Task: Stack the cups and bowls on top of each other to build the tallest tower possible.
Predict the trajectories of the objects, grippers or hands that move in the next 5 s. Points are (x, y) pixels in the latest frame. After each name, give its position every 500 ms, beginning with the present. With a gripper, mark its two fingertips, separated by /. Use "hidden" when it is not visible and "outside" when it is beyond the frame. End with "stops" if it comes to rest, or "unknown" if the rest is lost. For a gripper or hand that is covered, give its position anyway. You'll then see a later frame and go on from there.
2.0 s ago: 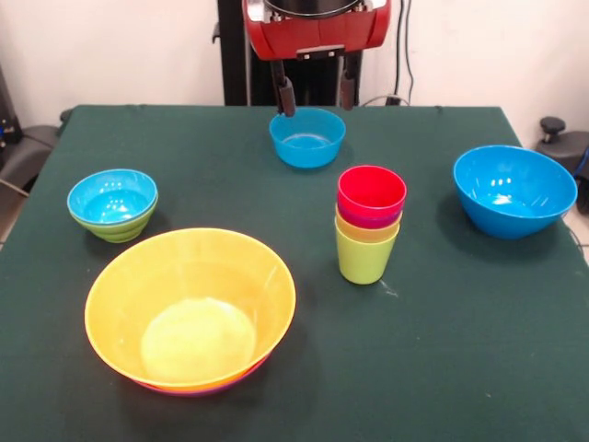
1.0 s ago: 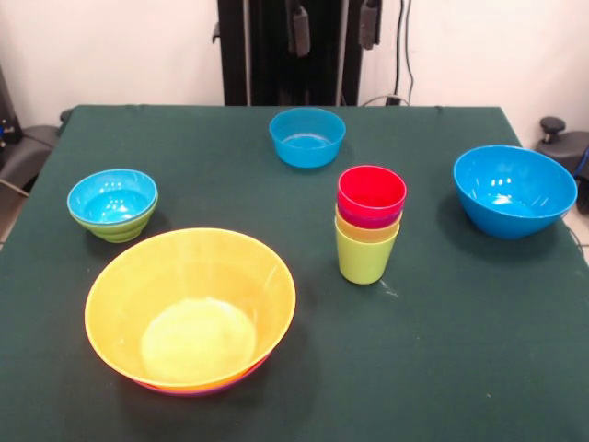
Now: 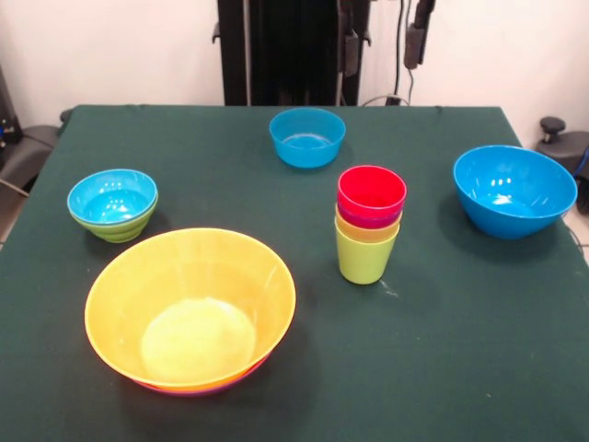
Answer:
gripper: (408, 70)/(361, 74) (420, 85)/(376, 90) (426, 99)/(382, 104) (464, 104)/(421, 110) (495, 107)/(453, 113) (489, 149)/(446, 153) (479, 167)/(438, 172) (482, 169)/(441, 175) (516, 161)/(477, 170) (537, 173)/(498, 183) (510, 199)/(473, 207)

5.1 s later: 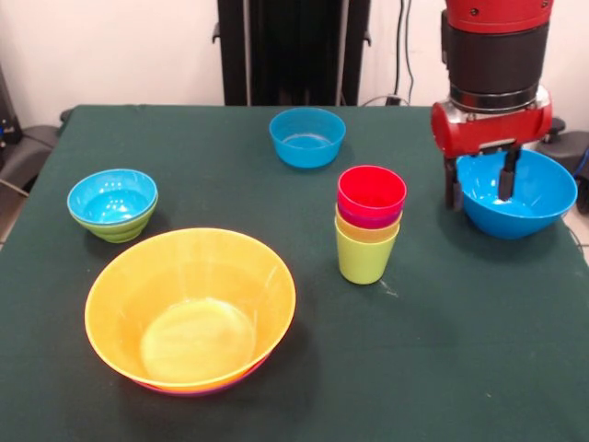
gripper: (503, 201)/(466, 208) (481, 199)/(445, 205) (467, 195)/(430, 204) (479, 196)/(442, 207) (549, 175)/(513, 193) (582, 156)/(549, 178) (557, 152)/(527, 172) (521, 143)/(492, 157) (477, 139)/(447, 149) (440, 150)/(409, 157) (436, 155)/(405, 161)

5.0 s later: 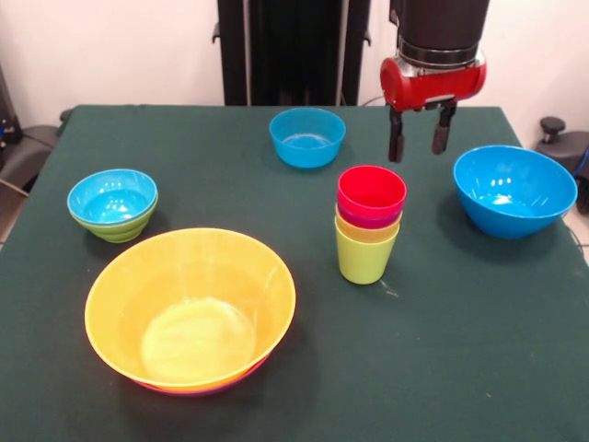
gripper: (437, 155)/(406, 161) (455, 147)/(423, 154) (464, 142)/(430, 148) (463, 147)/(430, 154) (467, 151)/(434, 158) (483, 148)/(449, 155) (488, 145)/(454, 152) (495, 161)/(463, 166) (483, 178)/(451, 180) (467, 192)/(435, 192) (457, 203)/(424, 202)

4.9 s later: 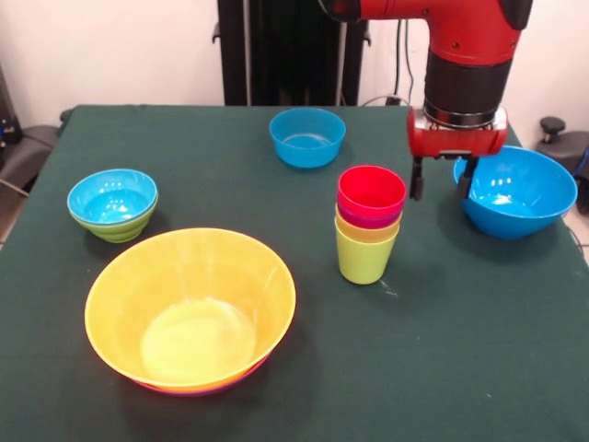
gripper: (459, 201)/(426, 201) (460, 211)/(427, 210) (472, 202)/(438, 201) (491, 182)/(457, 181) (497, 181)/(462, 180) (483, 189)/(448, 187) (470, 197)/(437, 195) stops

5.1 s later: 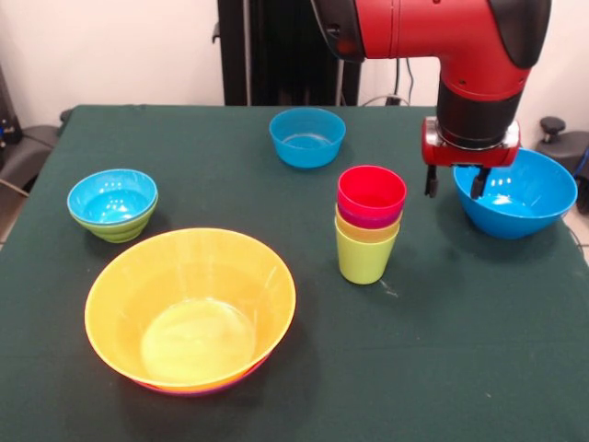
gripper: (473, 200)/(440, 198) (474, 200)/(442, 198) (476, 201)/(443, 199) (478, 203)/(445, 202) (478, 203)/(445, 202) (481, 203)/(447, 202) (507, 206)/(472, 207) (533, 208)/(496, 211) (553, 206)/(515, 212) (560, 189)/(522, 200) (567, 150)/(530, 168)

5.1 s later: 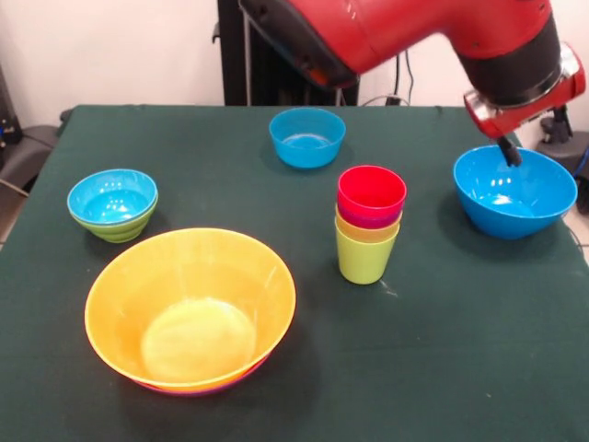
gripper: (567, 149)/(530, 167) (556, 128)/(520, 145) (553, 107)/(519, 120) (529, 99)/(493, 110) (521, 96)/(483, 108) (509, 99)/(470, 109) (505, 100)/(466, 111) (480, 105)/(441, 115) (421, 96)/(379, 103) (397, 87)/(353, 92) (392, 87)/(345, 91)

